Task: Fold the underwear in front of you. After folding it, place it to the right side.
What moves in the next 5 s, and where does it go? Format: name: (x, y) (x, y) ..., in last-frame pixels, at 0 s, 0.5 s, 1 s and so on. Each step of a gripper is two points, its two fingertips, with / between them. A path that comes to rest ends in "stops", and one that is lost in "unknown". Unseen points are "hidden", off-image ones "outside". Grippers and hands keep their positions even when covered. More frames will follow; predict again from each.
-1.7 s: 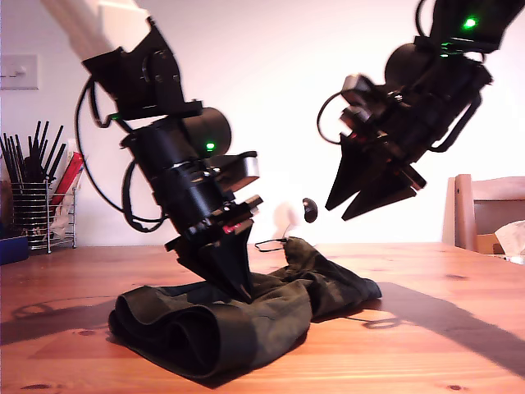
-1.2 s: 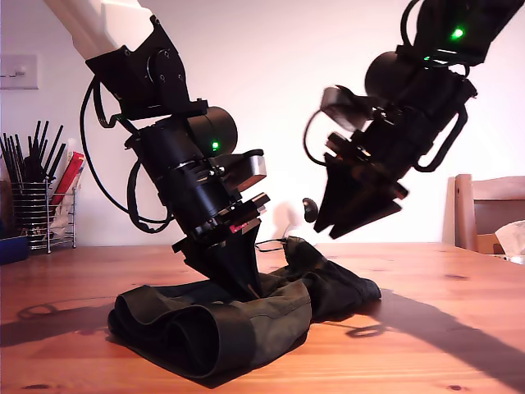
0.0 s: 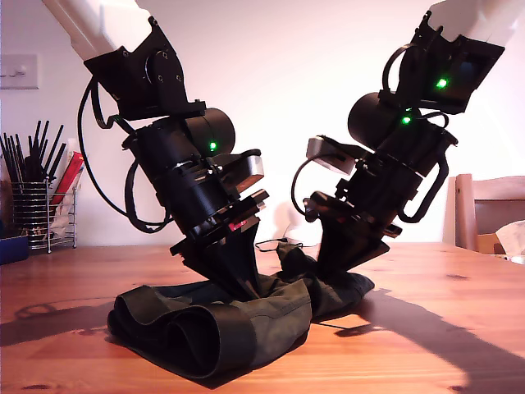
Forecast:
dark olive underwear: (243, 314) (252, 312) (259, 311) (255, 315) (251, 315) (250, 316) (248, 317) (246, 318) (274, 321) (283, 317) (283, 317)
robot's left gripper: (258, 306)/(261, 305) (250, 310)/(252, 310) (249, 314)/(252, 313) (247, 314)/(250, 313) (245, 263)/(247, 263) (177, 275)/(177, 275) (172, 280)/(172, 280) (149, 283)/(150, 282) (174, 285)/(174, 285) (171, 287)/(186, 272) (158, 301)/(192, 271)
robot's right gripper: (323, 286)/(324, 286) (346, 256)/(347, 256) (393, 263)/(394, 262) (423, 266)/(443, 261) (325, 230)/(345, 237) (250, 238)/(251, 238) (236, 309)/(237, 309) (240, 361)/(241, 361) (299, 341)/(299, 340) (281, 232)/(283, 233) (303, 252)/(348, 274)

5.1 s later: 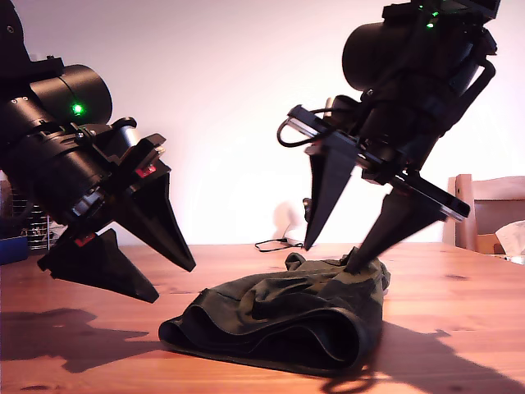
dark olive underwear: (283, 317) (284, 317) (286, 318) (287, 319) (284, 322) (272, 327) (246, 334) (277, 311) (291, 294) (299, 287) (305, 290)
robot's left gripper: (156, 318)/(191, 288) (172, 323)/(206, 292) (182, 323)/(215, 291) (197, 330)/(232, 299) (204, 339)/(217, 330) (170, 365)/(173, 362) (127, 288)/(130, 284) (149, 253)/(151, 249) (180, 226)/(182, 223) (204, 238)/(207, 236) (213, 250)/(215, 248)
robot's right gripper: (302, 252)/(347, 275) (325, 317)/(380, 343) (305, 329)/(362, 358) (314, 342)/(372, 369) (334, 357)/(343, 362) (317, 385)/(326, 390) (330, 279)/(339, 287) (347, 265)/(357, 273) (341, 225)/(347, 231) (358, 231)/(364, 235) (354, 263)/(359, 267)

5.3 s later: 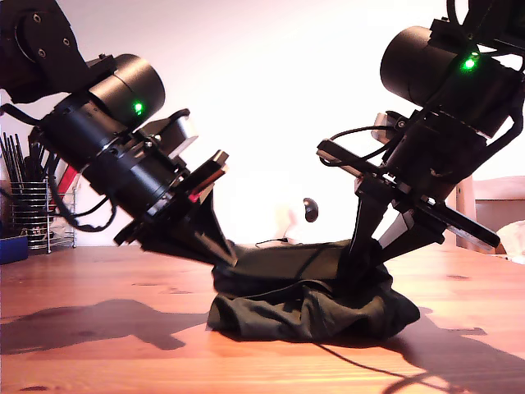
dark olive underwear: (312, 295) (325, 296) (329, 294) (334, 286) (340, 277) (347, 269) (351, 266) stops
robot's left gripper: (221, 266)/(224, 265) (190, 261)/(204, 255) (199, 272)/(213, 262) (231, 277)/(245, 267) (251, 277)/(266, 267) (280, 230)/(293, 226) (322, 213)/(328, 212) (321, 255)/(321, 255) (320, 218)/(321, 218) (340, 216)/(340, 216) (334, 265)/(334, 265)
robot's right gripper: (359, 271)/(364, 274) (384, 286)/(389, 289) (343, 262)/(360, 275) (347, 236)/(360, 250) (359, 229)/(361, 232) (352, 204)/(353, 208) (359, 204)/(360, 207) (359, 207)/(360, 210) stops

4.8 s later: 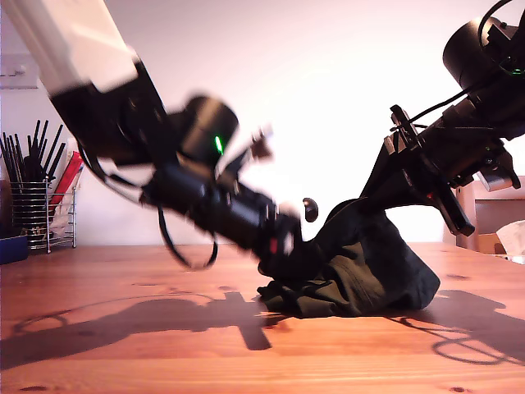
dark olive underwear: (354, 267) (353, 267) (352, 273) (351, 277) (351, 277) (356, 279) (383, 286) (410, 294) (427, 298) stops
robot's left gripper: (337, 269)/(337, 269) (333, 240)/(334, 240) (334, 259)/(334, 259) (346, 227)/(346, 227) (344, 224)/(344, 224) (337, 256)/(338, 256) (350, 298)/(350, 298) (410, 304)/(410, 304) (412, 254)/(412, 254) (395, 238)/(395, 238) (347, 242)/(347, 242)
robot's right gripper: (361, 209)/(362, 213) (362, 212)/(363, 215) (357, 206)/(367, 224) (343, 191)/(355, 214) (343, 185)/(356, 209) (353, 182)/(366, 206) (343, 165)/(354, 191) (359, 158)/(367, 180) (366, 105)/(371, 129) (366, 71)/(373, 109) (365, 49)/(374, 97)

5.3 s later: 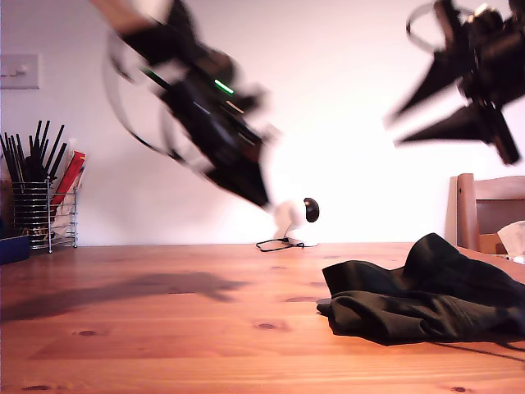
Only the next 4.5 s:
dark olive underwear: (427, 298) (427, 298) (428, 298) (465, 296) (487, 294) stops
robot's left gripper: (280, 214)/(280, 214) (252, 180)/(252, 180) (246, 182)/(246, 182) (245, 183)/(245, 183) (244, 184)/(244, 184) (247, 177)/(247, 177) (245, 110)/(245, 110) (213, 62)/(213, 62) (137, 22)/(138, 22) outside
robot's right gripper: (382, 122)/(391, 139) (374, 222)/(375, 222) (386, 300)/(387, 300) (445, 315)/(446, 315) (498, 314)/(500, 314) (462, 256)/(463, 256) (405, 138)/(406, 139) (400, 71)/(401, 72) (422, 28)/(423, 28) (465, 37)/(466, 37)

